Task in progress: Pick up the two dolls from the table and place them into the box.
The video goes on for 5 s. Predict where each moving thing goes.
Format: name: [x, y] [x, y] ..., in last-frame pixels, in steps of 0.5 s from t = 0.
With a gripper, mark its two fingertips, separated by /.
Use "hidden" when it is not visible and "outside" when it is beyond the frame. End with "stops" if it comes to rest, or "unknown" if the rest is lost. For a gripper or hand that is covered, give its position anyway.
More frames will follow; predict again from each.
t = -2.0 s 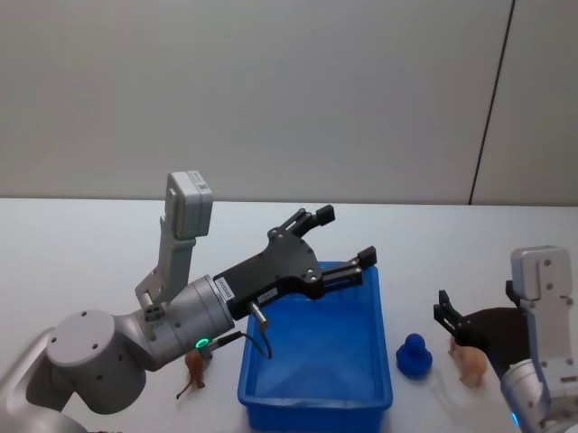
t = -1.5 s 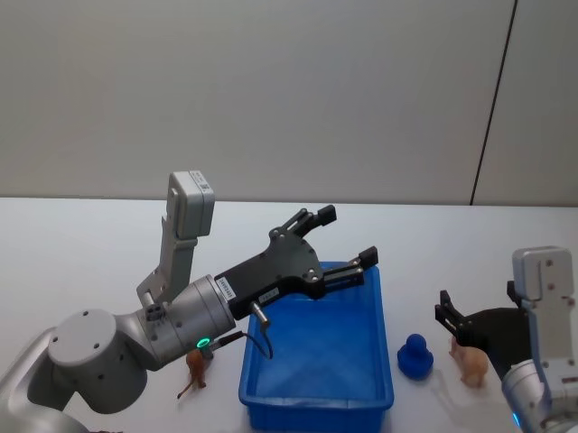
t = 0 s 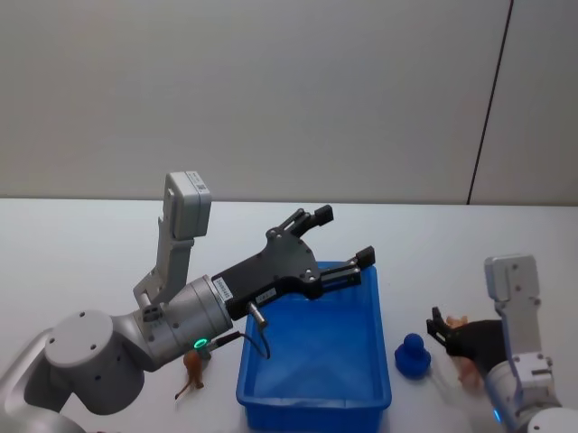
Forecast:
pink toy pig: [466, 351] [466, 351] [466, 351] [466, 351] [467, 347] [457, 335] [400, 347] [344, 360] [298, 371] stops
robot's right gripper: [436, 309]/[495, 299] [430, 334]/[487, 324] [443, 346]/[500, 336] [448, 352]/[496, 345] [453, 353]/[476, 349] [451, 327]/[472, 324] [410, 305]/[431, 300] [350, 313]/[371, 304] [315, 322]/[357, 302] [327, 319]/[378, 299] [373, 313]/[427, 299]

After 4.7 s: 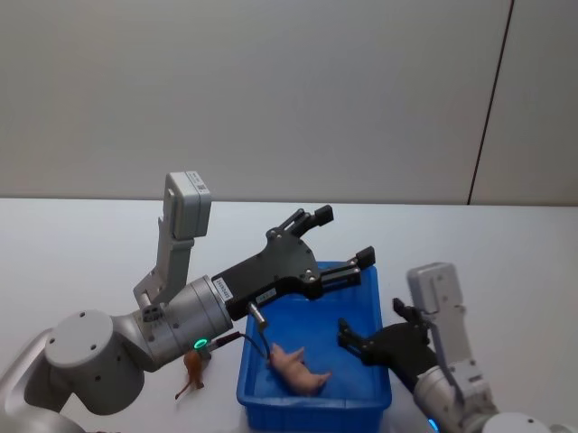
blue rubber duck: hidden [413, 356] [413, 356] [415, 355] [417, 354] [415, 345] [408, 322] [389, 305] [359, 325] [341, 350] [336, 345]
robot's right gripper: [345, 315]/[397, 298] [389, 315]/[443, 302] [408, 326]/[462, 314] [400, 333]/[453, 321] [395, 337]/[430, 328] [398, 333]/[418, 327] [397, 305]/[414, 300] [380, 283]/[393, 280] [338, 293]/[356, 286] [313, 300]/[354, 283] [353, 292]/[407, 277]

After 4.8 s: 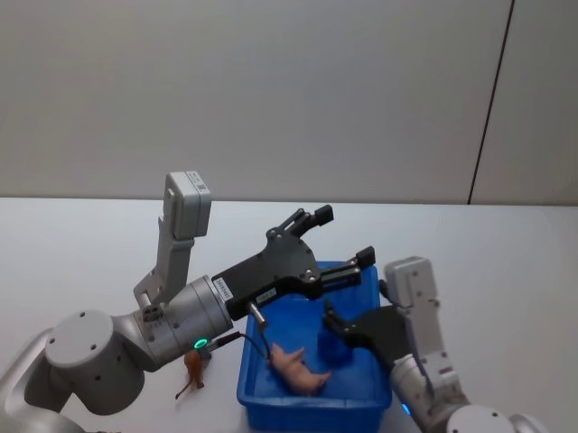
robot's left gripper: [327, 214]/[366, 253] [327, 214]/[366, 253] [322, 209]/[362, 248] [296, 200]/[338, 234] [262, 203]/[307, 228] [238, 223]/[285, 239] [213, 249]/[263, 258] [195, 270]/[247, 275] [181, 288]/[234, 293] [169, 312]/[222, 318] [163, 328]/[216, 334]
robot's right gripper: [330, 296]/[382, 279] [385, 290]/[441, 278] [410, 289]/[468, 279] [417, 288]/[475, 280] stops

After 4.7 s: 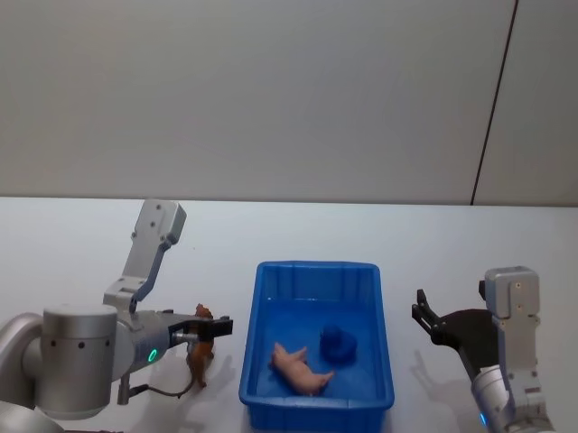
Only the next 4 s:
blue rubber duck: [336, 345] [336, 345] [336, 345] [336, 345] [336, 345] [336, 345] [336, 345] [344, 346] [351, 347]
brown toy lion: [198, 347] [198, 347] [195, 346] [194, 343] [204, 304] [236, 269] [273, 235] [296, 279] [319, 322]
robot's left gripper: [166, 320]/[218, 326] [166, 332]/[214, 338] [180, 346]/[206, 349] [183, 349]/[201, 352] [192, 308]/[210, 313] [222, 260]/[240, 267] [264, 238]/[282, 246] [301, 229]/[335, 250] [338, 229]/[372, 257]

